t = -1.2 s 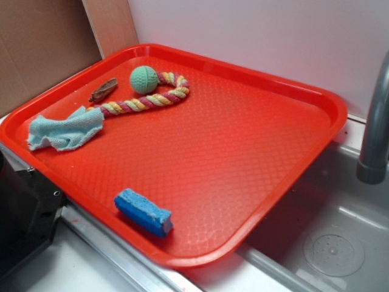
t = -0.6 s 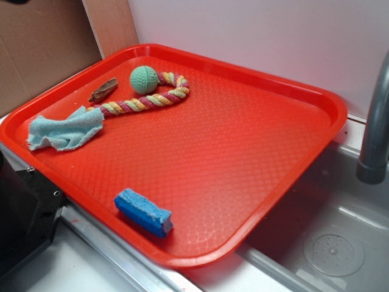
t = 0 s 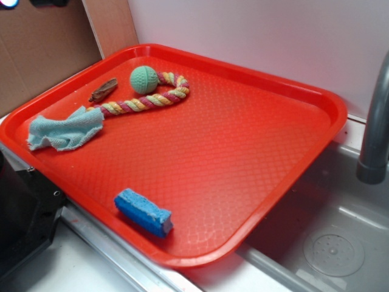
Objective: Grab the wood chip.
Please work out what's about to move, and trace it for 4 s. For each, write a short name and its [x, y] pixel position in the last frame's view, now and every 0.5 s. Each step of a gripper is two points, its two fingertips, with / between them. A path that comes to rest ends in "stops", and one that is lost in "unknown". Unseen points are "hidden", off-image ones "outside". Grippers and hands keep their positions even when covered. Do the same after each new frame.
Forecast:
brown wood chip: [103, 90] [103, 90] [103, 90] [103, 90] [103, 90] [101, 89] [97, 86] [96, 60] [101, 22]
robot's right gripper: [15, 10]/[58, 9] [44, 42]/[85, 38] [65, 70]/[104, 65] [79, 92]/[116, 88] [91, 95]/[114, 92] [94, 95]/[108, 93] [92, 94]/[105, 92] [86, 60]/[99, 57] [99, 21]/[113, 19]

